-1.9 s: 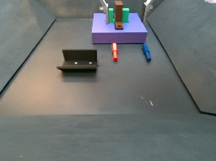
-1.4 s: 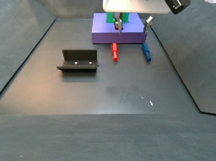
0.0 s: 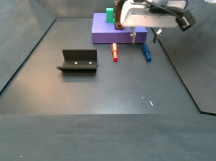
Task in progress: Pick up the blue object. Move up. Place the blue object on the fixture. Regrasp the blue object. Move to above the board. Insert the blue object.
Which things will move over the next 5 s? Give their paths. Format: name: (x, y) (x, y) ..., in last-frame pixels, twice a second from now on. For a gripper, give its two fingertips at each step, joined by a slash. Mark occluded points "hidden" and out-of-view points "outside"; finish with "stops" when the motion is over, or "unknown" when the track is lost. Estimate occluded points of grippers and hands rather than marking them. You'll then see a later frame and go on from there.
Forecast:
blue peg: (146, 52) (146, 52) (146, 52) (145, 53) (144, 52) (147, 44) (141, 28) (125, 29) (115, 31) (106, 26) (97, 32)
gripper: (133, 42)/(153, 42) (133, 47)/(152, 47) (139, 47)/(147, 47) (138, 45)/(146, 45) (137, 44)/(145, 44) (140, 38)/(149, 37) (137, 20)/(147, 21) (117, 19)/(128, 20) (106, 23)/(118, 23) (98, 15)/(110, 15) (90, 21)/(102, 21)

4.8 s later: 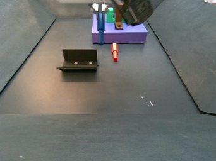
blue peg: (101, 28) (91, 38) (85, 45) (82, 49) (81, 51) stops
gripper: (94, 17)/(106, 17) (84, 29)/(96, 29) (74, 34)/(86, 36) (74, 38)/(85, 40) (75, 42)/(86, 43) (68, 41)/(92, 44) (68, 41)/(92, 44) (68, 32)/(93, 37) (54, 22)/(81, 27) (56, 25)/(83, 29) (64, 28)/(90, 30)

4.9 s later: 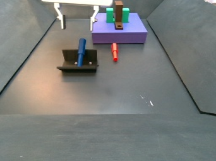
blue peg: (81, 52) (81, 52) (81, 52) (81, 52) (81, 52) (81, 52) (81, 52) (80, 52) (78, 51) (77, 49) (72, 29)
gripper: (63, 28)/(89, 30) (64, 32)/(89, 34) (68, 40)/(91, 42) (69, 40)/(93, 44) (67, 44)/(91, 47) (66, 47)/(89, 50) (68, 48)/(91, 51) (74, 49)/(85, 50) (73, 48)/(83, 49) (71, 46)/(82, 47) (67, 29)/(78, 31)

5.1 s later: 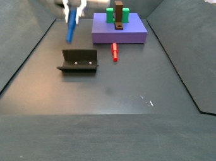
blue peg: (71, 25) hidden hidden hidden hidden hidden hidden hidden hidden (115, 3) (116, 5)
gripper: (65, 21)/(77, 23) outside outside outside outside outside outside outside outside outside (111, 0)/outside

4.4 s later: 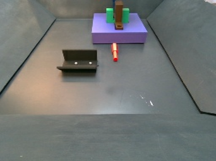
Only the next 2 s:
blue peg: (115, 3) (116, 5) (116, 7) (116, 8) (116, 11)
gripper: outside outside (111, 1)/(119, 1) (111, 6)/(118, 5) (111, 10)/(118, 9)

